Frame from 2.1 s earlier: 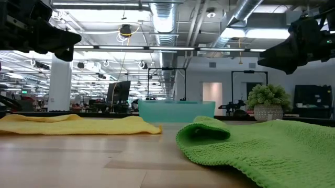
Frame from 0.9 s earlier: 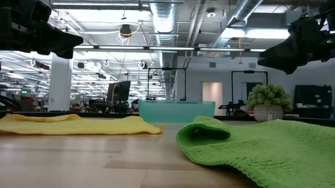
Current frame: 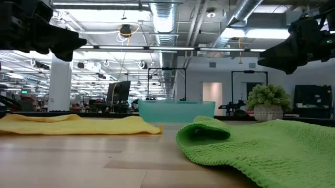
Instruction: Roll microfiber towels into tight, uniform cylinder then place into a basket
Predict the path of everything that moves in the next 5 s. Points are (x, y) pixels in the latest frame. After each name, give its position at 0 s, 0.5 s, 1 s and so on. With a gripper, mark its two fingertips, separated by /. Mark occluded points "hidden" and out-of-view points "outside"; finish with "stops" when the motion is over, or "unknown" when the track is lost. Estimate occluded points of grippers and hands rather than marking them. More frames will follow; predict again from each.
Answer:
robot's left gripper: (86, 42)/(78, 36) (85, 32)/(76, 24) (90, 30)/(83, 22) (74, 61)/(65, 55) (48, 96)/(36, 98) (51, 112)/(39, 117) (55, 112)/(46, 118) (55, 113)/(48, 117) (54, 115)/(48, 119) (52, 114)/(52, 115) (43, 97)/(43, 97)

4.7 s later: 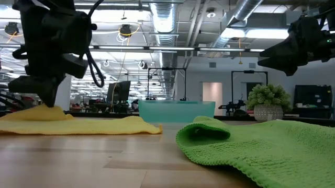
robot's left gripper: (51, 103)/(51, 103) (36, 104)/(36, 104) (36, 105)/(35, 108) (47, 84)/(43, 90) (106, 98)/(103, 98) (107, 107)/(103, 107) (104, 125)/(103, 127) (110, 108)/(113, 108) (51, 108)/(49, 108) (33, 132)/(28, 134) (62, 116)/(51, 115)
robot's right gripper: (260, 54)/(258, 64) (259, 53)/(258, 65) (266, 38)/(260, 54) outside/(264, 19) outside outside outside outside/(240, 2) outside/(240, 2) stops

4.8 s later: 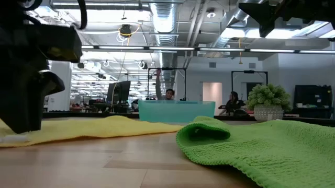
yellow microfiber towel: (74, 129) (74, 130) (74, 130) (70, 131) (61, 133) (55, 136) (55, 138) (54, 136) (52, 133) stops
robot's left gripper: (32, 132)/(19, 131) (105, 99)/(103, 103) (106, 114)/(106, 115) (91, 124)/(91, 124) (49, 125)/(49, 125) (58, 106)/(58, 106) (63, 115)/(63, 115) (46, 121)/(46, 121) (62, 113)/(62, 113) (118, 107)/(118, 107) (115, 128)/(115, 128)

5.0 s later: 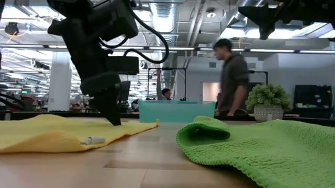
yellow microfiber towel: (55, 133) (63, 131) (72, 130) (79, 129) stops
robot's left gripper: (115, 128)/(115, 128) (135, 121)/(135, 121) (142, 103)/(142, 103) (108, 41)/(108, 41) (53, 33)/(53, 33) (46, 37)/(46, 37) (34, 72)/(27, 70) outside outside outside outside
robot's right gripper: outside/(239, 8) outside/(239, 8) outside/(239, 8) outside/(239, 8) outside outside outside/(158, 14) (134, 44)/(133, 50) (125, 29)/(125, 36) (137, 42)/(136, 48) (133, 49)/(134, 53)

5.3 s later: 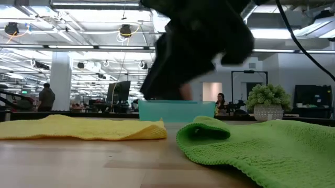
yellow microfiber towel: (79, 129) (79, 129) (79, 129) (79, 129) (79, 128) (81, 123) (86, 94) (86, 99) (87, 112) (90, 116) (85, 121)
robot's left gripper: outside outside outside outside outside outside outside (19, 67)/(19, 67) (43, 95)/(43, 95) (51, 98)/(51, 98) (55, 98)/(54, 103)
robot's right gripper: (141, 90)/(139, 86) (142, 108)/(141, 102) (147, 127)/(144, 120) (156, 134)/(152, 127) (154, 132)/(153, 132) (159, 110)/(158, 110) (163, 52)/(162, 52) (168, 79)/(168, 79) (166, 98)/(166, 98) (167, 107)/(168, 107) (164, 109)/(167, 106)

